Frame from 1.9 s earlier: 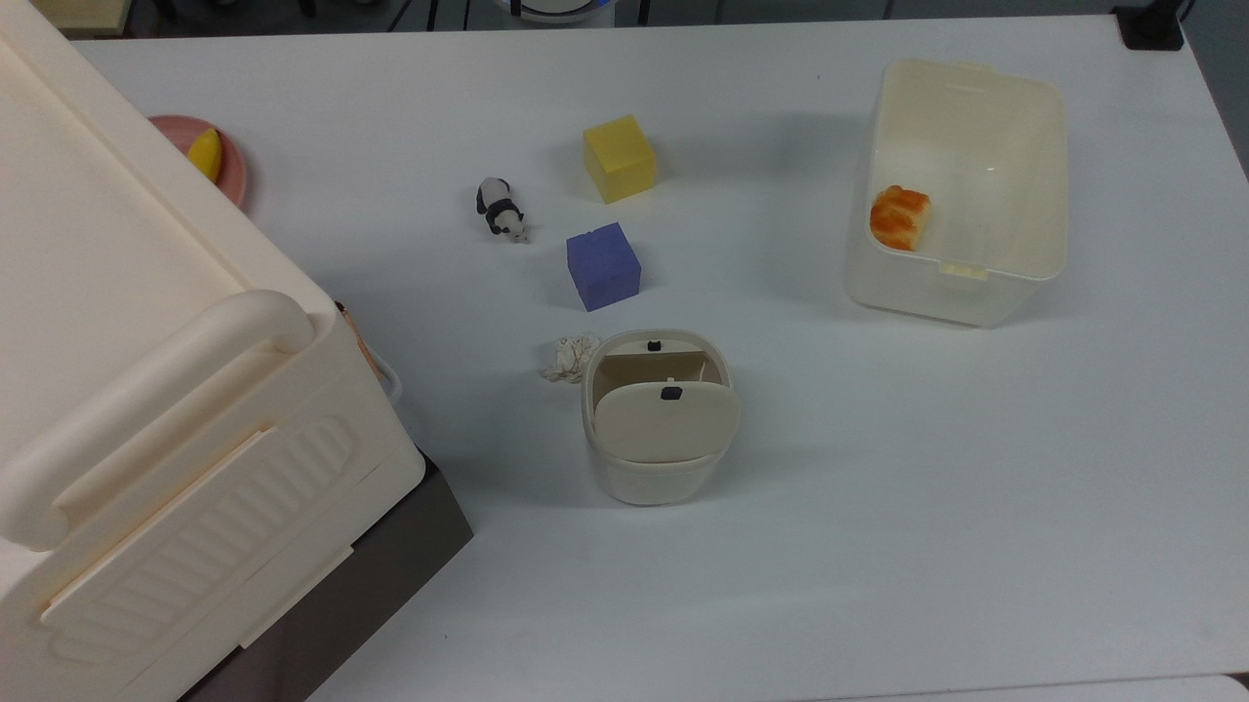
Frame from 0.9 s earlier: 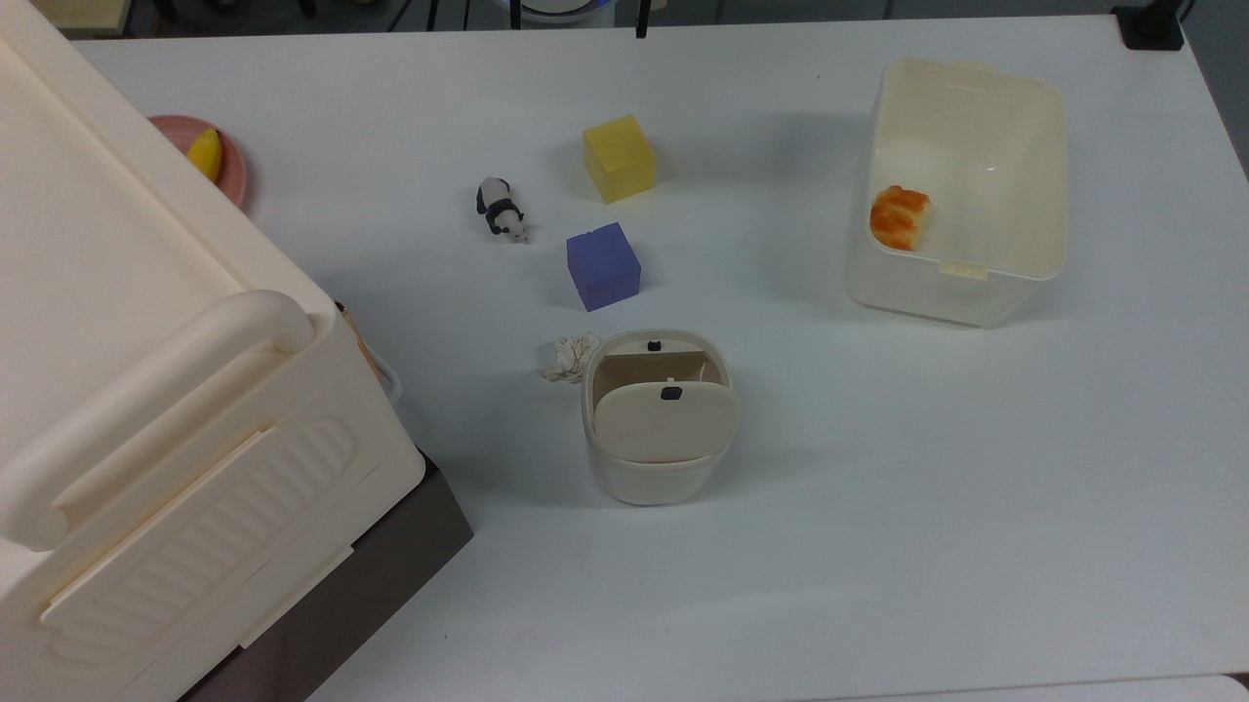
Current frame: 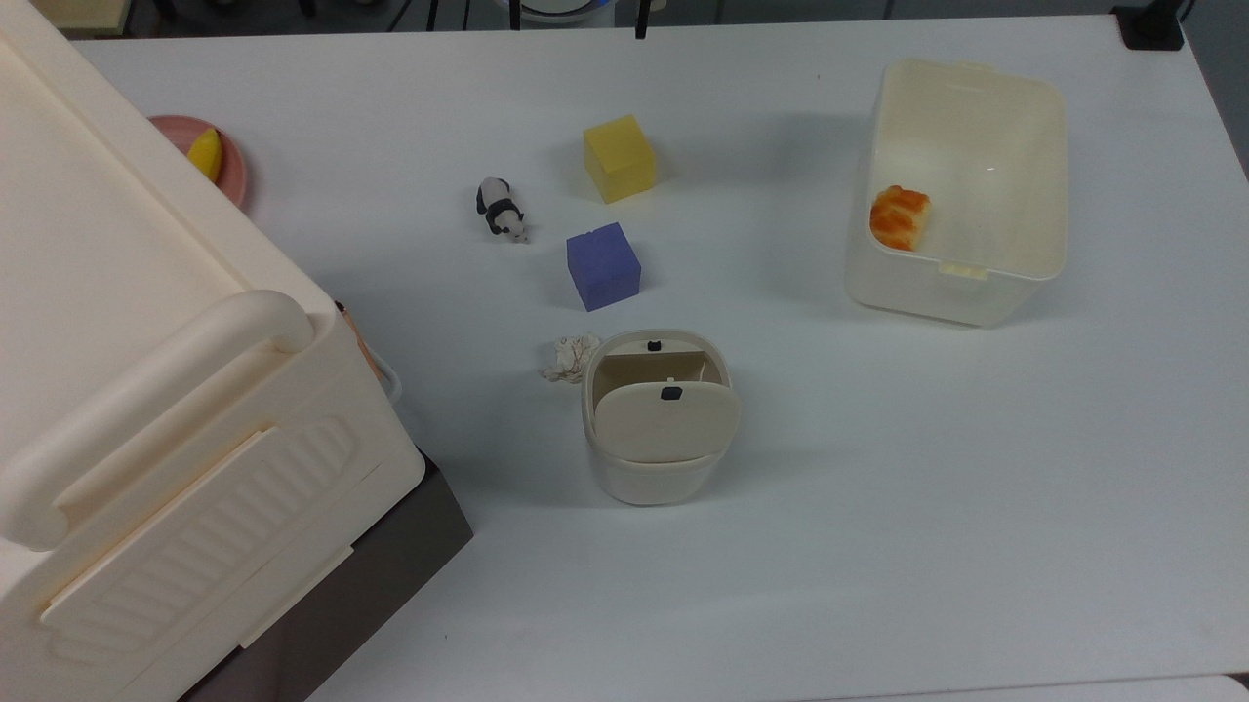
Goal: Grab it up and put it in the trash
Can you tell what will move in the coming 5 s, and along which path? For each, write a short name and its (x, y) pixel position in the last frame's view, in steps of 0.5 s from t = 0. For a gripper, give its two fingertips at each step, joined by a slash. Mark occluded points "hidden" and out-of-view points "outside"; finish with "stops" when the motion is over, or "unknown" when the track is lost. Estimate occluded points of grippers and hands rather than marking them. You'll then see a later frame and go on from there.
gripper: (522, 24)/(634, 34) (523, 32)/(636, 41) (523, 33)/(636, 41) (523, 35)/(636, 40) (524, 46)/(634, 39) (521, 57)/(625, 34) (518, 68)/(617, 40) (517, 82)/(612, 50) (476, 206)/(566, 170) (496, 279)/(572, 233) (515, 305)/(582, 255)

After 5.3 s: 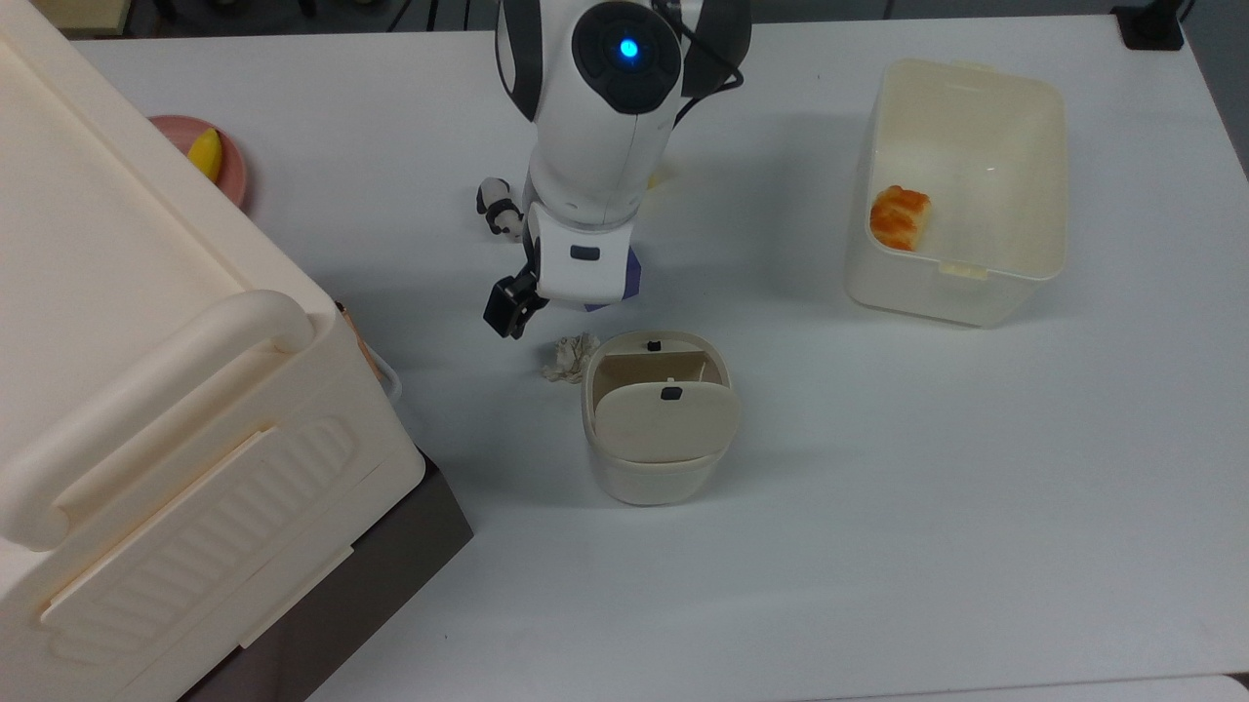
gripper: (514, 326)/(578, 277) (512, 339)/(574, 289) (505, 353)/(565, 303) (506, 367)/(565, 317) (510, 369)/(568, 318) (557, 369)/(609, 315) (548, 369)/(599, 315) (548, 367)/(590, 322) (559, 355)/(573, 340) stops

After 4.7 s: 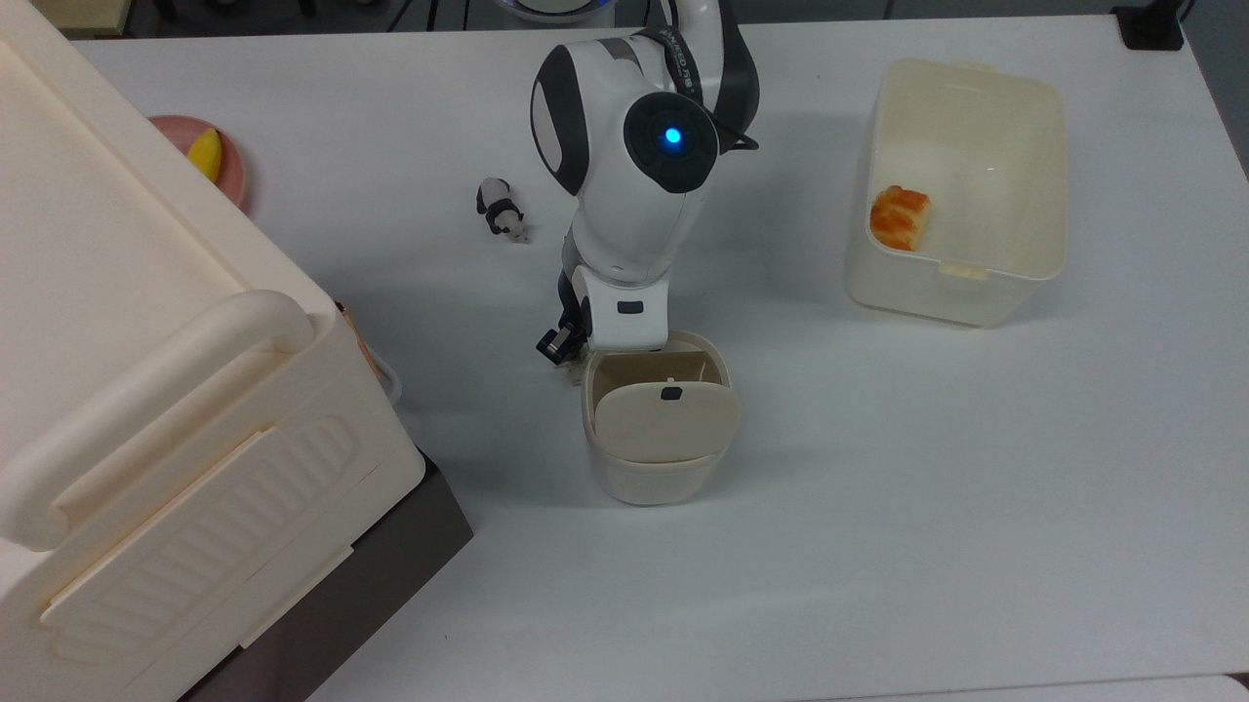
crumpled white paper: (584, 363) (571, 356) (544, 300) (544, 267) (590, 295) (607, 360) (634, 372) hidden hidden hidden hidden
gripper: (568, 350)/(572, 346) (553, 341)/(557, 337) (515, 278)/(520, 274) (536, 251)/(542, 248) (580, 281)/(586, 278) (588, 359)/(594, 356) (632, 365)/(638, 361) (632, 370)/(659, 352) (610, 373)/(682, 327) (577, 236)/(667, 204) (518, 46)/(626, 54)

